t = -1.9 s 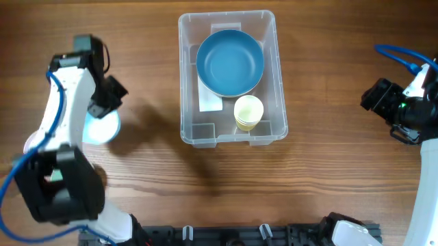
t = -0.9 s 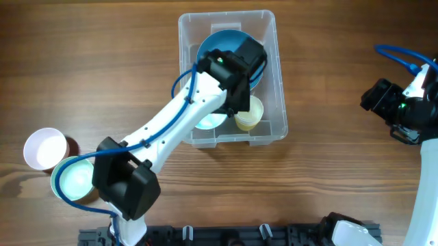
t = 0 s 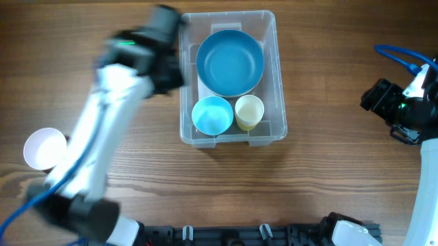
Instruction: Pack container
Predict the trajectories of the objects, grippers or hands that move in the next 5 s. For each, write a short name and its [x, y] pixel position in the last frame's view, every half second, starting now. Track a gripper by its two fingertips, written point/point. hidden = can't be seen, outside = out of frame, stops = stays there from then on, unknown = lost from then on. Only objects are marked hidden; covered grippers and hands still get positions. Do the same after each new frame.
mint green bowl: [73, 178] [73, 178] [75, 178] [94, 156] [160, 123] [204, 110] [211, 113] stops
pale pink bowl: [46, 149] [46, 149] [46, 149] [46, 149] [46, 149] [46, 149] [46, 149] [46, 149] [47, 150] [53, 152] [86, 136]
robot's left gripper: [155, 88]/[176, 81] [75, 151]/[88, 134] [91, 167]/[98, 155] [98, 160]/[98, 160] [178, 88]/[178, 88] [231, 111]/[232, 111] [207, 106]/[228, 105] [75, 102]/[100, 82] [48, 152]/[62, 129] [63, 144]/[68, 136] [83, 130]/[83, 130]

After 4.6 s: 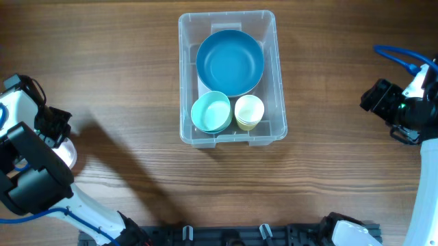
pale pink bowl: [55, 153] [100, 129] [172, 92] [205, 105] [212, 111] stops
robot's left gripper: [67, 140]/[67, 140] [92, 119]/[92, 119] [197, 79]/[197, 79] [223, 96]/[223, 96] [212, 97]/[234, 94] [159, 85]/[182, 78] [91, 86]/[123, 64] [62, 113]/[99, 86] [88, 151]/[127, 138] stops
robot's right gripper: [365, 97]/[395, 118] [365, 97]/[395, 118] [365, 97]/[395, 118] [365, 97]/[395, 118] [365, 97]/[395, 118] [349, 94]/[380, 108] [319, 68]/[356, 73] [337, 97]/[382, 101] [333, 125]/[371, 136] [333, 127]/[372, 139] [338, 127]/[378, 136]

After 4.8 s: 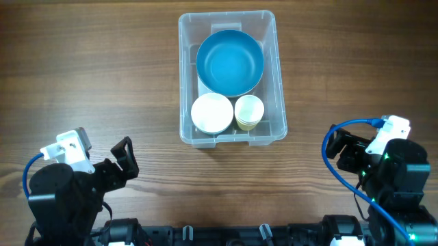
robot's left gripper: [89, 151]/[129, 139] [90, 152]/[129, 140] [90, 152]/[129, 140] [90, 152]/[129, 140] [90, 152]/[129, 140] [90, 151]/[129, 140] [97, 162]/[134, 152] [101, 132]/[136, 127] [112, 133]/[145, 129] stops
robot's right gripper: [334, 127]/[372, 139] [331, 136]/[369, 141] [328, 120]/[369, 119] [311, 126]/[347, 124] stops

